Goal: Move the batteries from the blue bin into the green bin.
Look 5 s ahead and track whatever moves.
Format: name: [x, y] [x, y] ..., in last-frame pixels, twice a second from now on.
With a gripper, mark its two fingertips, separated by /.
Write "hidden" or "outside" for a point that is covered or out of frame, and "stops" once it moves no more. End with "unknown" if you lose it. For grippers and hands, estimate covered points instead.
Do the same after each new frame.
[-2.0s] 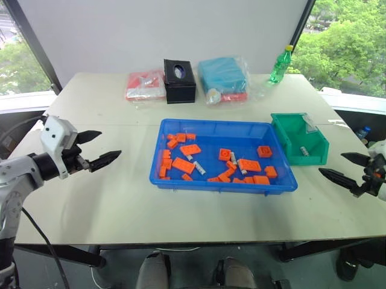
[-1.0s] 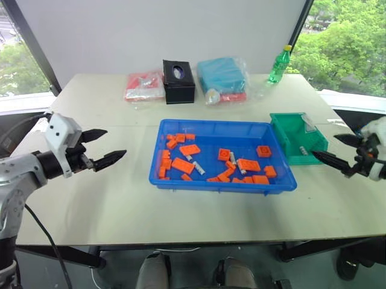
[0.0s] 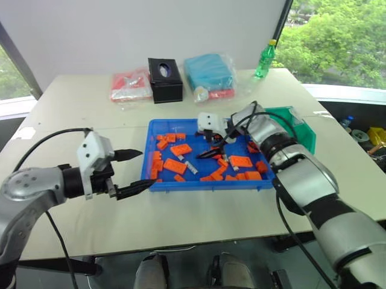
grey battery: [179, 156] [180, 156] [179, 155] [177, 155] [179, 153] [185, 146] [191, 139] [245, 123] [293, 123] hidden [283, 138]
long orange brick: [181, 149] [180, 149] [181, 148] [183, 145] [185, 145] [186, 144] [187, 144] [185, 144] [182, 144] [178, 145] [183, 144]
left gripper: [143, 153]/[157, 179] [129, 154]/[147, 180] [129, 151]/[147, 178] [135, 150]/[151, 177] [140, 148]/[155, 174] [142, 147]/[157, 173] [143, 146]/[158, 172] [148, 143]/[162, 168] [152, 140]/[166, 165] [152, 142]/[166, 168] [149, 143]/[163, 169]
right gripper: [198, 134]/[195, 157] [185, 143]/[181, 154] [188, 143]/[183, 152] [192, 123]/[182, 139] [190, 147]/[179, 157] [191, 143]/[185, 150] [193, 139]/[190, 142] [245, 124]/[242, 127] [283, 124]/[278, 128] [241, 121]/[228, 131] [197, 158]/[186, 168]

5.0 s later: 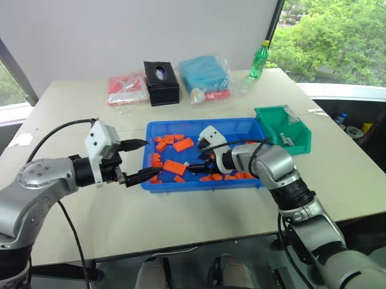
grey battery: [283, 138] [282, 138] [286, 140] [274, 137] hidden hidden hidden hidden [283, 140] [277, 138] hidden
grey battery: [191, 168] [201, 157] [261, 110] [277, 138] hidden hidden hidden hidden [278, 145] [273, 142] hidden
grey battery: hidden hidden [225, 155] [218, 155] [223, 155] [222, 155] [221, 155] [228, 146] [265, 118] [279, 130] [275, 128]
square orange brick: [214, 152] hidden [217, 152] [209, 152] [215, 152] [214, 152] [213, 152] [209, 153] [209, 153] [205, 152] [206, 153]
left gripper: [149, 143]/[163, 169] [148, 140]/[163, 166] [155, 141]/[168, 167] [166, 131]/[180, 158] [166, 133]/[181, 160] [166, 132]/[181, 159] [165, 131]/[180, 158] [166, 132]/[181, 158] [168, 132]/[182, 158] [177, 130]/[189, 158] [179, 135]/[191, 164]
right gripper: [197, 158]/[186, 168] [204, 157]/[202, 161] [262, 111]/[259, 114] [285, 124]/[280, 127] [229, 132]/[214, 142] [228, 139]/[216, 148] [225, 146]/[218, 155] [225, 143]/[222, 148] [264, 108]/[261, 113] [288, 115]/[271, 121] [268, 141]/[258, 148]

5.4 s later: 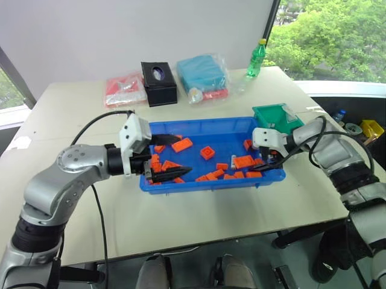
long orange brick: [244, 162] [240, 158] [238, 154] [238, 154] [241, 156] [239, 151] [236, 151] [241, 151] [246, 152] stops
right gripper: [252, 162]/[249, 169] [241, 152]/[238, 159] [229, 140]/[226, 149] [227, 155]/[218, 160] [229, 152]/[226, 156] [225, 153]/[222, 156] [220, 153]/[214, 156] [225, 154]/[221, 158] [230, 155]/[227, 158] [221, 153]/[217, 156] [228, 153]/[224, 157]

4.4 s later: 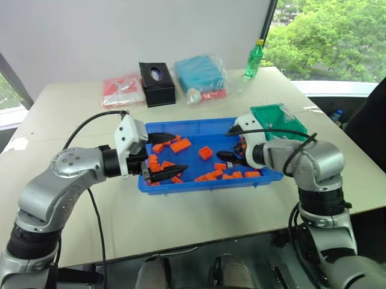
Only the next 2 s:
grey battery: [229, 161] [229, 161] [243, 147] [258, 133] [274, 132]
left gripper: [176, 136]/[189, 166] [176, 137]/[188, 166] [172, 133]/[185, 162] [168, 130]/[181, 159] [162, 126]/[177, 154]
right gripper: [220, 152]/[216, 155] [224, 156]/[220, 160] [241, 143]/[237, 147] [257, 130]/[254, 134] [271, 117]/[261, 120]

